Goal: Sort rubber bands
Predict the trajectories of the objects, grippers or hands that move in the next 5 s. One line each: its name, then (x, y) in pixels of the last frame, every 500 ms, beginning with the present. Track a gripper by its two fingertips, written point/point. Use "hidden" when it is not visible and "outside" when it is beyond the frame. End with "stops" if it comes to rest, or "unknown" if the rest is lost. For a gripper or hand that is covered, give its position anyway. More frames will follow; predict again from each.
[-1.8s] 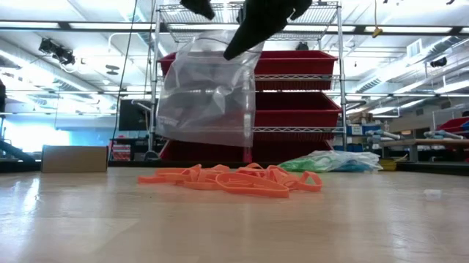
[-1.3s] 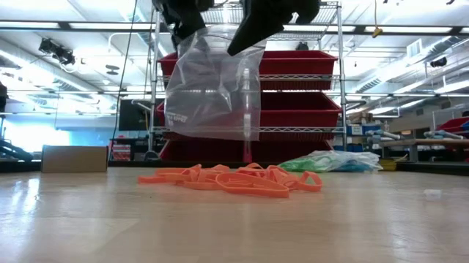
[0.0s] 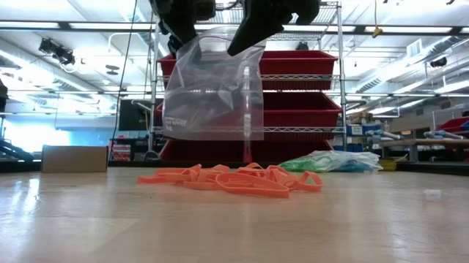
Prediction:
clear plastic zip bag: (215, 85) (212, 84) (211, 82) (212, 82) (213, 83) (214, 84) (212, 83) (211, 81) (216, 79) (220, 76) (216, 79)
robot's left gripper: (200, 67)/(199, 56) (193, 79)/(191, 68) (187, 80)/(186, 75) (192, 75)/(192, 75) (195, 63)/(194, 60) (205, 56)/(201, 36) (197, 76)/(193, 61) (194, 71)/(190, 59) (191, 70)/(191, 70) (203, 55)/(203, 55) (206, 59)/(206, 59)
robot's right gripper: (231, 53)/(231, 53) (228, 51)/(228, 51) (229, 51)/(229, 51) (230, 52)/(230, 52) (230, 52)/(230, 52) (231, 53)/(231, 53) (231, 53)/(231, 53) (228, 50)/(228, 50) (226, 48)/(226, 48) (223, 45)/(223, 45) (221, 42)/(219, 38)

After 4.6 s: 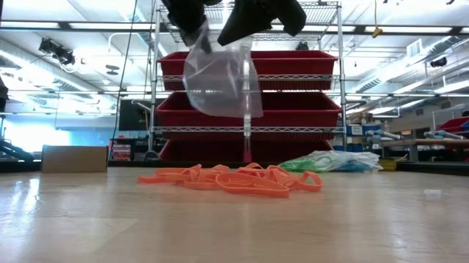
clear plastic zip bag: (221, 75) (215, 81) (209, 87) (195, 107) (185, 125) (199, 126) (195, 128) (189, 131) (190, 130) (191, 130) (202, 126)
orange rubber band: (178, 173) (178, 173) (178, 173) (178, 173) (178, 173) (178, 173) (178, 173) (178, 173) (177, 173) (188, 96) (200, 70)
robot's left gripper: (209, 51)/(209, 51) (204, 61)/(204, 61) (194, 69)/(194, 69) (187, 79)/(187, 79) (169, 110)/(169, 110) (180, 110)/(180, 110) (180, 110)/(180, 110) (175, 113)/(175, 113) (176, 112)/(176, 112) (176, 113)/(176, 113) (184, 110)/(184, 110)
robot's right gripper: (221, 43)/(221, 42) (219, 38)/(218, 34) (223, 20)/(223, 13) (281, 46)/(279, 47) (253, 89)/(253, 91) (206, 131)/(209, 134) (199, 153)/(204, 156) (194, 160)/(199, 164) (174, 169)/(175, 170) (190, 94)/(190, 94) (198, 49)/(198, 49)

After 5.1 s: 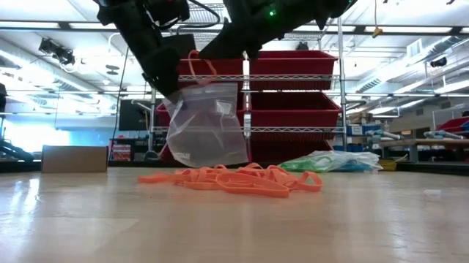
clear plastic zip bag: (205, 125) (215, 116) (220, 113) (218, 115) stops
orange rubber band: (202, 68) (205, 68) (208, 84) (208, 105) (206, 123) (207, 129) stops
robot's left gripper: (185, 110)/(185, 110) (196, 101)/(196, 101) (197, 101)/(197, 101) (193, 104)/(193, 104) (192, 105)/(192, 105) (194, 104)/(194, 104) (195, 103)/(195, 103) (195, 103)/(195, 103) (195, 103)/(195, 103) (205, 95)/(205, 95) (226, 71)/(227, 71)
robot's right gripper: (201, 55)/(201, 55) (205, 61)/(205, 61) (211, 63)/(211, 63) (219, 50)/(223, 52) (279, 79)/(276, 87) (292, 174)/(285, 179) (290, 141)/(290, 141) (299, 121)/(299, 121) (323, 128)/(317, 134) (329, 152)/(321, 161) (311, 177)/(306, 186)

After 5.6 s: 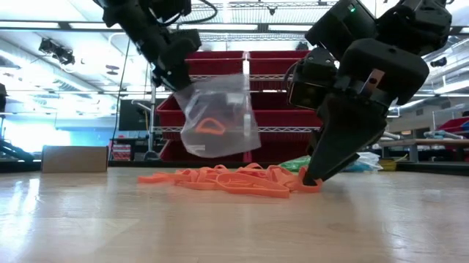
clear plastic zip bag: (219, 116) (207, 124) (206, 121) (220, 99) (220, 100) stops
orange rubber band: (210, 126) (198, 135) (197, 131) (212, 111) (212, 112) (212, 113) (213, 113) stops
orange rubber band: (303, 181) (302, 180) (300, 153) (284, 80) (258, 77) (232, 74) (217, 80) (220, 102) (226, 116) stops
orange rubber band: (281, 175) (281, 175) (281, 175) (281, 175) (281, 175) (281, 175) (281, 175) (281, 175) (281, 175) (281, 175) (285, 165)
robot's left gripper: (197, 102)/(198, 102) (188, 108)/(188, 108) (181, 112)/(181, 112) (199, 82)/(199, 81) (200, 84)/(200, 83) (200, 88)/(200, 88) stops
robot's right gripper: (308, 177)/(303, 185) (303, 181)/(302, 184) (301, 155)/(301, 155) (290, 62)/(290, 62) (233, 11)/(233, 11) (214, 51)/(214, 51) (220, 59)/(220, 59) (221, 58)/(224, 60) (283, 55)/(283, 58) (292, 127)/(291, 135) (282, 180)/(282, 182)

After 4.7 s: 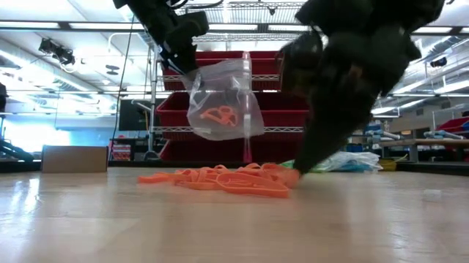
clear plastic zip bag: (224, 99) (224, 99) (224, 99) (225, 99) (231, 94) (233, 92) (229, 95) (233, 93) (234, 92) (232, 93) (230, 95)
orange rubber band: (215, 115) (215, 115) (215, 115) (215, 115) (222, 111) (224, 110) (221, 113) (224, 111) (224, 111) (223, 112) (221, 114)
orange rubber band: (228, 116) (228, 116) (229, 116) (229, 115) (234, 110) (237, 107) (234, 112) (237, 109) (236, 109) (234, 112) (233, 113)
orange rubber band: (281, 175) (287, 159) (294, 144) (279, 101) (244, 58) (211, 50) (222, 69) (223, 67) (226, 84) (228, 94) (227, 93)
orange rubber band: (283, 179) (290, 175) (297, 172) (303, 175) (306, 176) stops
orange rubber band: (265, 176) (270, 176) (274, 175) stops
robot's left gripper: (203, 86)/(203, 86) (203, 86)/(203, 86) (203, 86)/(204, 85) (204, 85)/(205, 85) (207, 83)/(207, 83) (211, 80)/(211, 79) (209, 81)/(209, 81) (213, 77)/(214, 77) (212, 78)/(213, 78) stops
robot's right gripper: (294, 167)/(292, 172) (282, 164)/(282, 165) (284, 112)/(284, 112) (278, 111)/(278, 111) (246, 19)/(246, 19) (216, 44)/(216, 44) (222, 58)/(222, 58) (224, 58)/(225, 58) (226, 44)/(231, 46) (244, 25)/(246, 32) (305, 103)/(302, 108)

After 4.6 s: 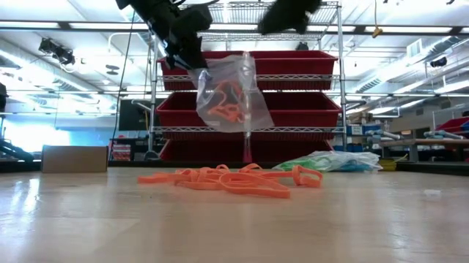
orange rubber band: (307, 176) (307, 176) (307, 176) (283, 70) (260, 48) (237, 47) (215, 47) (217, 66) (229, 98) (222, 116) (224, 115)
orange rubber band: (277, 175) (277, 175) (277, 175) (272, 107) (276, 118) (281, 149) (287, 180) (288, 186) stops
robot's right gripper: (259, 26)/(260, 33) (303, 121)/(299, 125) (303, 182)/(301, 182) (273, 73)/(273, 73) (264, 18)/(264, 18) (246, 4)/(246, 4) (208, 37)/(208, 37) (225, 63)/(225, 63) (231, 57)/(234, 57) (257, 29)/(257, 33) (290, 144)/(290, 145)

